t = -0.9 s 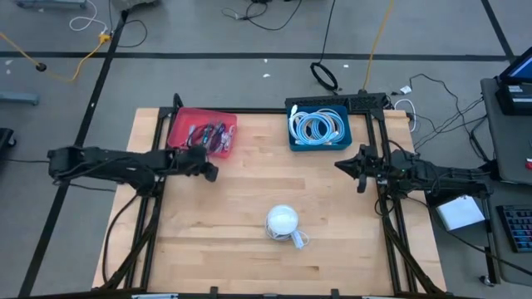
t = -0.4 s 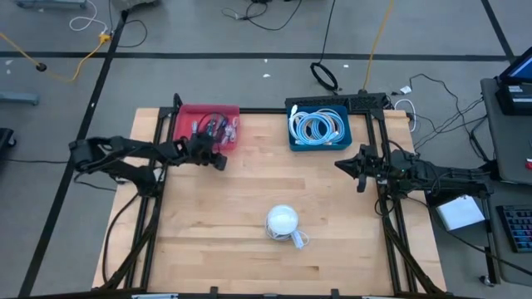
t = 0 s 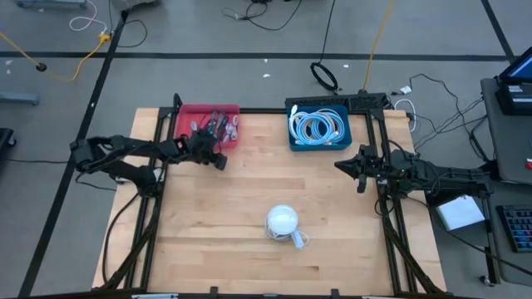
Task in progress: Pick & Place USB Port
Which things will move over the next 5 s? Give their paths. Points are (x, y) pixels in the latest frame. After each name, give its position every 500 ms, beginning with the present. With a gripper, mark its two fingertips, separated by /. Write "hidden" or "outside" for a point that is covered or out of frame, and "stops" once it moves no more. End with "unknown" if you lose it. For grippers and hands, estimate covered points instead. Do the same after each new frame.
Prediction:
robot's left gripper: (221, 157)/(227, 160) (217, 175)/(223, 180) (201, 183)/(206, 185) (200, 179)/(206, 181) (200, 178)/(206, 181) (202, 180)/(207, 186) (202, 180)/(207, 186) (202, 167)/(205, 169) (198, 154)/(200, 154) stops
robot's right gripper: (334, 164)/(334, 164) (334, 167)/(334, 167) (334, 170)/(334, 170) (337, 172)/(337, 172) (331, 173)/(331, 173) stops

